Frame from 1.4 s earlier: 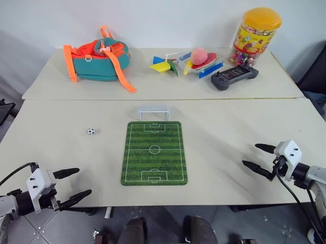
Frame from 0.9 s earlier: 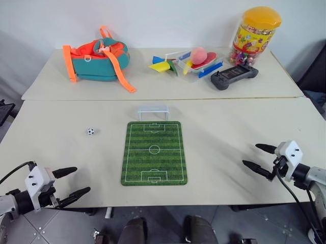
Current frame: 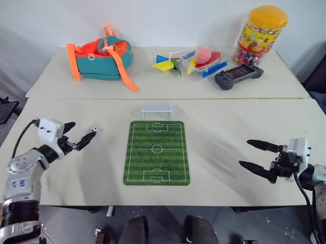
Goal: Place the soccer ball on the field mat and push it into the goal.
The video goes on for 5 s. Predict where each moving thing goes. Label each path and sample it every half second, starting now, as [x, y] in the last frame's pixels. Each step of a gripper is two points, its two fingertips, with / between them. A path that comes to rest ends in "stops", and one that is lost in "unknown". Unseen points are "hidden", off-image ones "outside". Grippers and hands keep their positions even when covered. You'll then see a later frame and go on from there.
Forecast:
small black and white soccer ball: [93, 131] [105, 138] [119, 146] [144, 159] [153, 171] [155, 174] [156, 174] [157, 174] [158, 169] [154, 138] [151, 111]
left gripper: [75, 124]/[96, 133] [98, 131]/[112, 139] [121, 141]/[128, 149] [150, 154]/[153, 162] [160, 167]/[162, 176] [162, 169]/[164, 179] [162, 170]/[164, 179] [161, 170]/[162, 179] [162, 171]/[163, 176] [161, 144]/[162, 147] [160, 130]/[161, 133]
right gripper: [247, 141]/[239, 162] [248, 143]/[240, 164] [249, 145]/[242, 166] [248, 150]/[243, 172] [245, 159]/[242, 183] [246, 161]/[242, 184] [246, 159]/[242, 182] [247, 157]/[242, 179] [248, 157]/[242, 179] [249, 158]/[242, 179] [249, 155]/[241, 176]

